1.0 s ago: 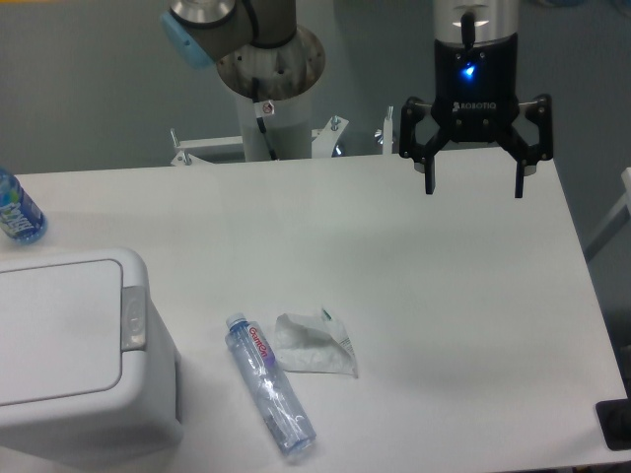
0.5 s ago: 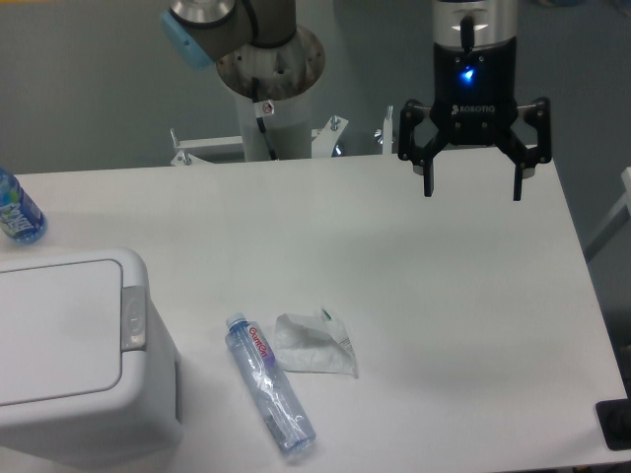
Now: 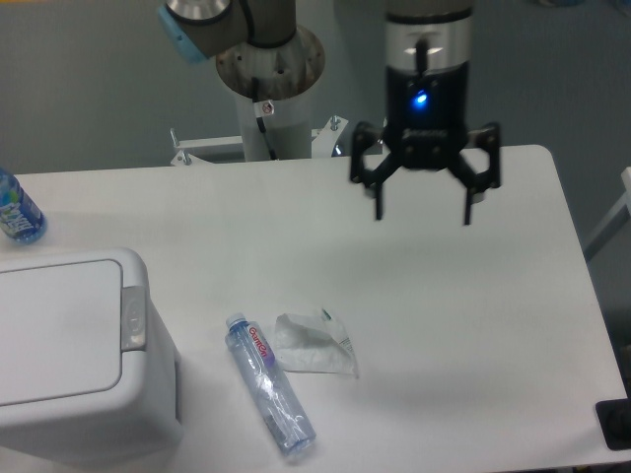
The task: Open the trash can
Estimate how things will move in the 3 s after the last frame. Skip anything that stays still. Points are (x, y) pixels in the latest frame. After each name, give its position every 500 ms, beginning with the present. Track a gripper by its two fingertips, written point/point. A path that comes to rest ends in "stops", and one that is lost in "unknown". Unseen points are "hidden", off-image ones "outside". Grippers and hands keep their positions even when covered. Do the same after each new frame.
gripper: (467, 217)/(387, 213) (342, 288)/(261, 285) (256, 314)/(175, 309) (218, 323)/(138, 314) (210, 324)/(130, 314) (211, 327)/(132, 318) (214, 327)/(136, 318)

